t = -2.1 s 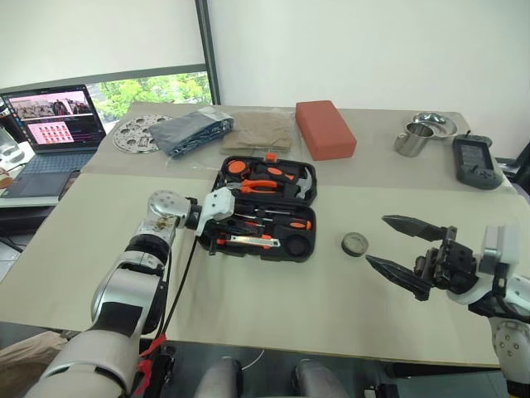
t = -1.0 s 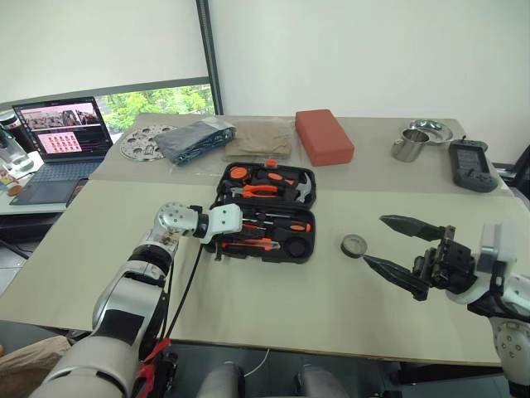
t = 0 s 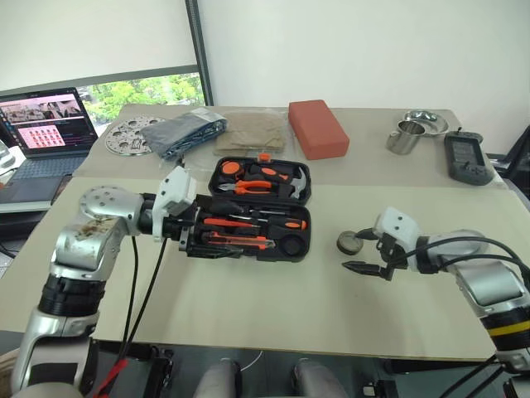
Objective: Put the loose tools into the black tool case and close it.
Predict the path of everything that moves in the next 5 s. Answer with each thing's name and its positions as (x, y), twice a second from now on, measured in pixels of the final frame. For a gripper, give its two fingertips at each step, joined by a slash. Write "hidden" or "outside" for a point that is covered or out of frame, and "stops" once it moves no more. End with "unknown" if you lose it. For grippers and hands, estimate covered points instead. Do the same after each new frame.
black tool case: (256, 209) (255, 209) (253, 209) (253, 209) (253, 209) (253, 209) (254, 209) (257, 209) (264, 212) (284, 228) (291, 236)
roll of black tape: (349, 243) (343, 237) (319, 221) (291, 240) (291, 244) (291, 244) (291, 244) (294, 244) (301, 249) (326, 269) (335, 279)
orange utility knife: (241, 241) (240, 241) (239, 241) (239, 241) (239, 241) (239, 241) (240, 241) (242, 241) (249, 245) (269, 264) (276, 274)
left gripper: (243, 251)/(244, 210) (238, 259)/(236, 217) (229, 265)/(223, 225) (219, 261)/(209, 219) (213, 252)/(200, 215) (196, 212)/(173, 193) (199, 193)/(178, 187) (213, 202)/(201, 196) (220, 204)/(212, 201) (236, 219)/(230, 215) (245, 228)/(239, 224)
right gripper: (341, 265)/(354, 235) (336, 252)/(343, 236) (310, 231)/(315, 226) (285, 251)/(289, 245) (281, 265)/(285, 230) (280, 247)/(291, 216) (296, 211)/(317, 198) (298, 211)/(310, 204) (308, 213)/(315, 208) (332, 231)/(336, 226) (340, 238)/(346, 234)

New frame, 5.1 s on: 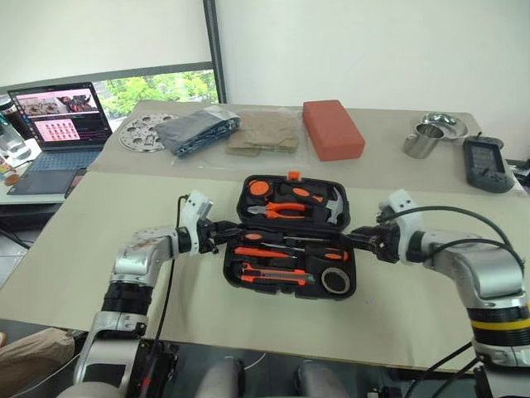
black tool case: (291, 237) (287, 235) (285, 235) (283, 235) (281, 235) (282, 226) (277, 207) (280, 224) (276, 238) (278, 237) (275, 229)
roll of black tape: (335, 280) (332, 278) (329, 278) (328, 277) (326, 276) (330, 266) (317, 259) (319, 257) hidden hidden hidden
orange utility knife: (277, 275) (274, 274) (271, 275) (270, 275) (268, 275) (272, 268) (263, 255) (264, 254) hidden hidden hidden
left gripper: (247, 229)/(240, 225) (231, 203)/(227, 201) (240, 189)/(235, 186) (239, 195)/(235, 192) (232, 201)/(229, 197) (231, 197)/(228, 193) (226, 180)/(223, 176) (221, 200)/(218, 196) (196, 230)/(193, 200) (213, 198)/(195, 169) (264, 208)/(254, 177)
right gripper: (340, 239)/(347, 235) (348, 212)/(350, 210) (336, 210)/(339, 207) (335, 210)/(338, 206) (333, 208)/(336, 205) (333, 202)/(336, 199) (335, 194)/(338, 190) (339, 209)/(342, 206) (361, 253)/(368, 235) (346, 308)/(349, 286) (306, 269)/(315, 255)

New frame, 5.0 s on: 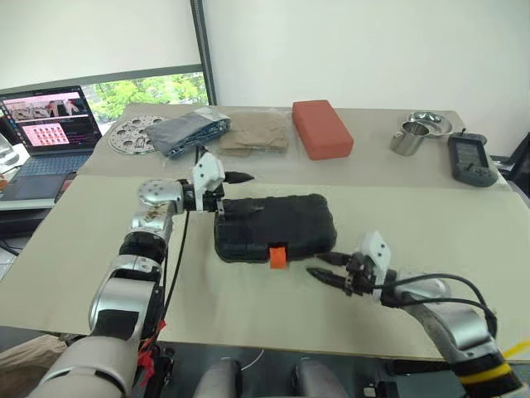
black tool case: (275, 229) (277, 216) (277, 215) (276, 215) stops
left gripper: (264, 208)/(254, 177) (279, 233)/(271, 200) (282, 226)/(274, 195) (279, 217)/(267, 191) stops
right gripper: (306, 269)/(315, 255) (315, 222)/(330, 213) (284, 254)/(297, 243) (283, 249)/(297, 239) (280, 245)/(295, 235) (281, 242)/(296, 235) (279, 244)/(296, 236) (275, 247)/(294, 238) (285, 245)/(297, 236) (289, 244)/(299, 237) (281, 248)/(295, 246)

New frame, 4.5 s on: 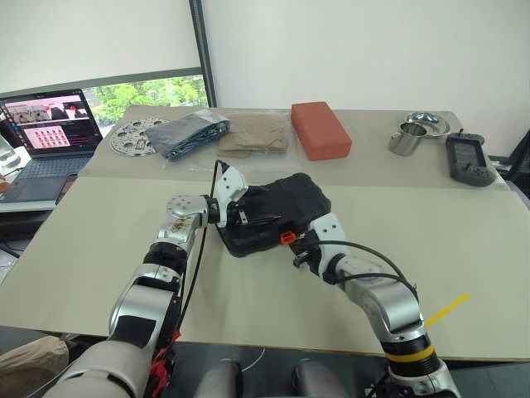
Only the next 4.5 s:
right gripper: (289, 244)/(299, 237) (281, 248)/(295, 246) (271, 248)/(290, 250) (277, 244)/(294, 241) (281, 242)/(298, 237) (281, 240)/(298, 235) (281, 241)/(300, 234) (289, 241)/(303, 235) (284, 241)/(298, 234) (279, 238)/(293, 232)

